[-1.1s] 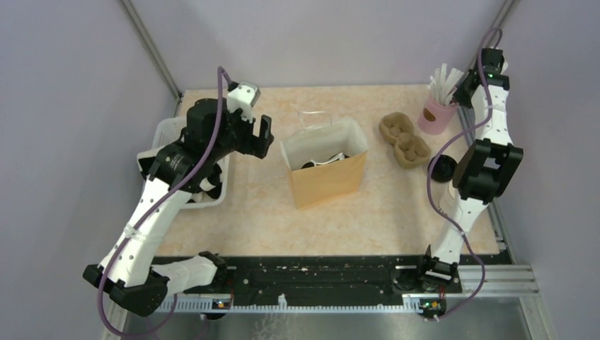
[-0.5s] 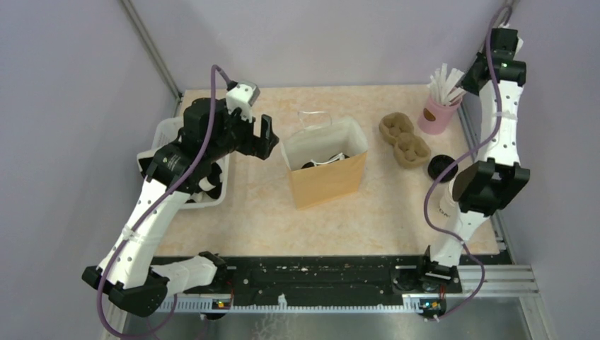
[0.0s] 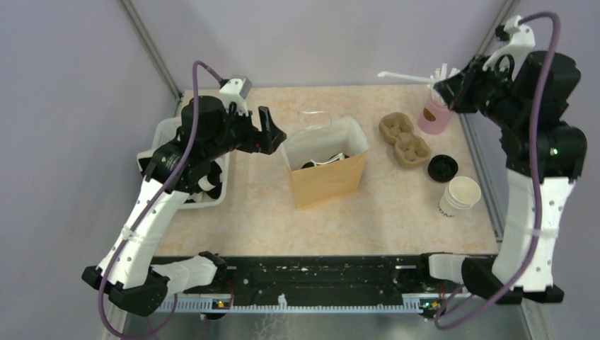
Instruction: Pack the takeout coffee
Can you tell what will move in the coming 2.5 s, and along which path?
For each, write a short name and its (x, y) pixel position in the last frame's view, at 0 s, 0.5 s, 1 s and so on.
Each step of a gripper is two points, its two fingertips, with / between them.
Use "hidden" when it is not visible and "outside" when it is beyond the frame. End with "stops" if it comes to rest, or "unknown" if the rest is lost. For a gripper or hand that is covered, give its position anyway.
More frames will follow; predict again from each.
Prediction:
white wrapped straw: (410, 78) (357, 133) (337, 147) (332, 158) (327, 153) (323, 149)
robot's right gripper: (436, 83)/(436, 83) (387, 133)/(387, 133) (354, 135)/(354, 135) (350, 150)/(350, 150) (329, 153)/(337, 149) (351, 136)/(383, 125)

